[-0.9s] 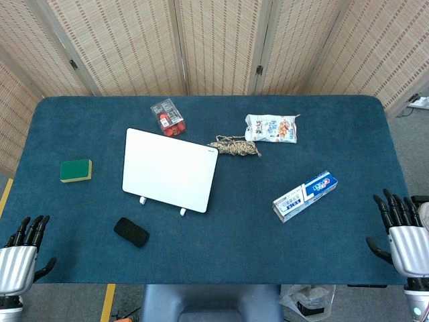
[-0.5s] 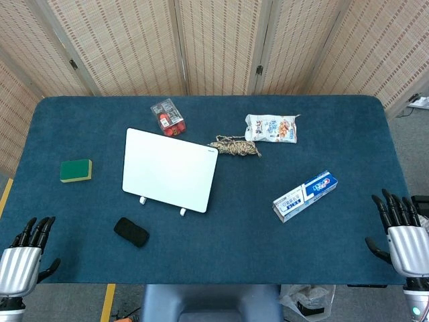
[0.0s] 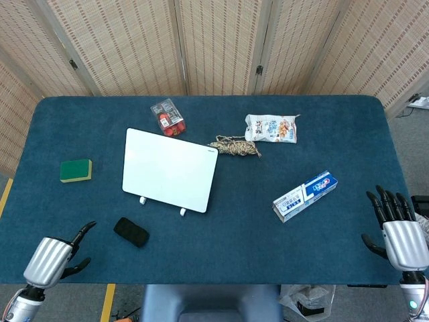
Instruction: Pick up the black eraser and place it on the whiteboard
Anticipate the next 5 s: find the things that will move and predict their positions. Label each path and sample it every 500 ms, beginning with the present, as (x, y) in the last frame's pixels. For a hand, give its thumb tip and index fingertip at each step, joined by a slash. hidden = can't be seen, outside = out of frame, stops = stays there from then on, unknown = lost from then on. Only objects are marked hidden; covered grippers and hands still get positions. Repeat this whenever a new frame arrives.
black eraser: (131, 232) (131, 232) (131, 232) (131, 232) (130, 233) (119, 205) (119, 176) (138, 163) (151, 160) (158, 160) (158, 160)
left hand: (90, 259)/(95, 223) (113, 257)/(126, 223) (119, 249)/(134, 219) (124, 247)/(138, 221) (126, 243)/(137, 220) (118, 215)/(120, 193) (120, 186)/(117, 166) (140, 172)/(137, 153) (153, 170)/(151, 150) (160, 170)/(158, 150) (157, 174)/(158, 141)
right hand: (363, 235)/(368, 193) (365, 235)/(371, 193) (366, 235)/(371, 193) (367, 235)/(372, 192) (367, 235)/(372, 192) (366, 234)/(372, 191) (368, 235)/(375, 191) (371, 235)/(379, 191) stops

